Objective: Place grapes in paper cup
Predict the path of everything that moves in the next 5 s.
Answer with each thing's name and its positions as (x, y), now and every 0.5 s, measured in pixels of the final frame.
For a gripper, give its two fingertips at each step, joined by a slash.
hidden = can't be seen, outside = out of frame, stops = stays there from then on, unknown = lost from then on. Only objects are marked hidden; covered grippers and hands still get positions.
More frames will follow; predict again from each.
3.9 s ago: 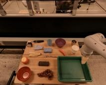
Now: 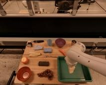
bunch of dark red grapes: (46, 74) (46, 74) (46, 74) (46, 74) (46, 74) (46, 74) (46, 74) (46, 74) (46, 74) (47, 69) (50, 63)
robot's right gripper: (70, 72)/(65, 59) (68, 75)/(62, 61) (64, 76)/(58, 63) (59, 76)/(54, 63) (54, 77)/(48, 64) (51, 79)/(44, 67) (50, 79)/(43, 68) (49, 77)/(45, 71) (48, 72)/(47, 72) (49, 68)/(48, 67) (53, 61)/(52, 61)

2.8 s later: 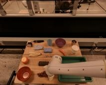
bunch of dark red grapes: (46, 74) (46, 74) (46, 74) (46, 71) (47, 66) (55, 59) (65, 52) (73, 46) (73, 46) stops
robot's right gripper: (50, 79)/(43, 67) (50, 78)/(45, 69) (48, 74)/(47, 72) (48, 70)/(48, 69) (50, 64)/(50, 63) (59, 57)/(59, 57) (70, 49)/(70, 48) (76, 45)/(76, 44) (76, 47)/(76, 46) (76, 46)/(76, 45) (77, 46)/(76, 45)

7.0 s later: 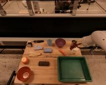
bunch of dark red grapes: (75, 45) (76, 44) (77, 43) (77, 44) (77, 44) (77, 45) (77, 45) (77, 45) (76, 46) (76, 46) (75, 46)
robot's right gripper: (78, 44)/(78, 43) (80, 43)/(80, 42) (81, 42)/(80, 41) (81, 43)/(80, 42) (81, 43)/(80, 42) (81, 43)/(80, 42) (80, 44)/(80, 43) (80, 44)/(80, 43) (79, 45)/(79, 44) (79, 45)/(78, 44) (78, 46)/(78, 45)

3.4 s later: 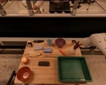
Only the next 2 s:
bunch of dark red grapes: (77, 45) (76, 45) (76, 46) (75, 46) (75, 46)
robot's right gripper: (80, 44)/(80, 43) (79, 44)/(79, 43) (79, 45)/(78, 44) (78, 46)/(78, 45) (78, 46)/(77, 45)

